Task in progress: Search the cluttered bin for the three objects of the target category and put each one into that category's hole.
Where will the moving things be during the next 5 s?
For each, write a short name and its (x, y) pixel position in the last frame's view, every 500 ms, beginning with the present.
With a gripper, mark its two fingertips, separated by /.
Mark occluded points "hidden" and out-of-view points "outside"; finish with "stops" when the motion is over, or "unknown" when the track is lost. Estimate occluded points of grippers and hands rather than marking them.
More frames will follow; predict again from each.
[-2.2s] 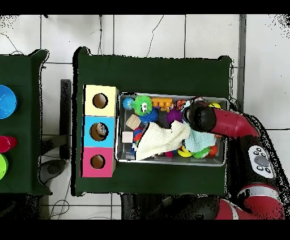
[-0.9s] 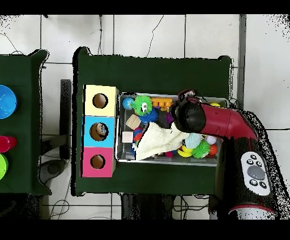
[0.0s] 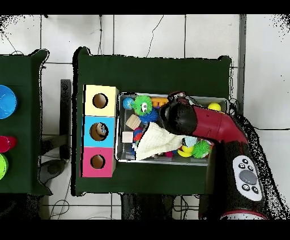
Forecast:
light blue cloth: (186, 123) (178, 118) (159, 114) (142, 117) (144, 117) (150, 119) (155, 119) stops
gripper: (181, 100)/(181, 100) (165, 104)/(165, 104) (139, 112)/(139, 112) (121, 118)/(121, 118) (134, 118)/(134, 118) (161, 122)/(161, 122) (170, 125)/(170, 125) (169, 124)/(169, 128) (168, 119)/(169, 128) (181, 113)/(183, 123) (196, 104)/(197, 113)

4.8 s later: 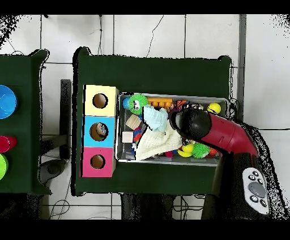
gripper: (190, 110)/(191, 119) (195, 101)/(197, 110) (184, 97)/(185, 105) (177, 97)/(179, 105) (183, 97)/(184, 105) (184, 96)/(186, 105) (178, 98)/(179, 106) (175, 104)/(177, 112) (186, 111)/(187, 119) (193, 115)/(194, 123) (190, 118)/(191, 126)

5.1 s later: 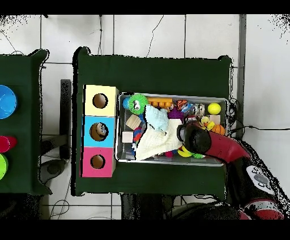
gripper: (189, 118)/(191, 126) (191, 115)/(192, 123) (195, 109)/(196, 117) (193, 107)/(194, 114) (192, 106)/(193, 114) (192, 106)/(193, 114) (189, 103)/(190, 111) (188, 103)/(189, 111) (186, 102)/(188, 110) (185, 104)/(187, 112) (184, 104)/(185, 112)

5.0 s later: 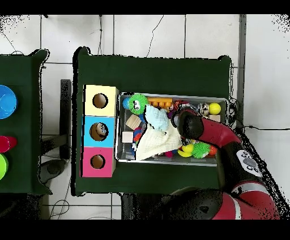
gripper: (184, 104)/(185, 112) (183, 105)/(185, 113) (183, 105)/(185, 113) (183, 104)/(185, 112) (189, 103)/(190, 111) (199, 102)/(200, 110) (202, 101)/(204, 109) (197, 100)/(199, 108) (193, 102)/(194, 110) (192, 106)/(194, 114) (192, 115)/(194, 123)

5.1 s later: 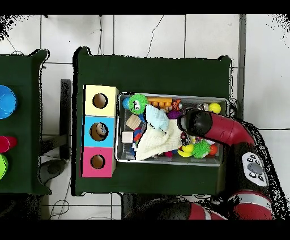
gripper: (193, 115)/(195, 124) (202, 109)/(204, 117) (205, 99)/(207, 108) (196, 102)/(197, 111) (194, 99)/(195, 107) (194, 94)/(195, 103) (194, 95)/(195, 103) (195, 95)/(196, 104) (196, 98)/(198, 107) (196, 99)/(197, 108) (195, 100)/(196, 109)

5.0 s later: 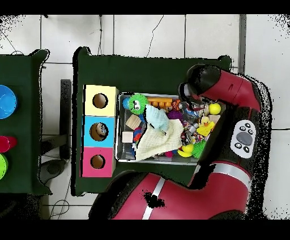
gripper: (195, 100)/(196, 109) (194, 100)/(195, 109) (195, 104)/(195, 112) (194, 105)/(195, 113) (194, 106)/(195, 114) (193, 108)/(194, 116) (195, 109)/(196, 117) (196, 109)/(197, 117) (196, 112)/(196, 120) (194, 114)/(194, 122) (194, 114)/(194, 122)

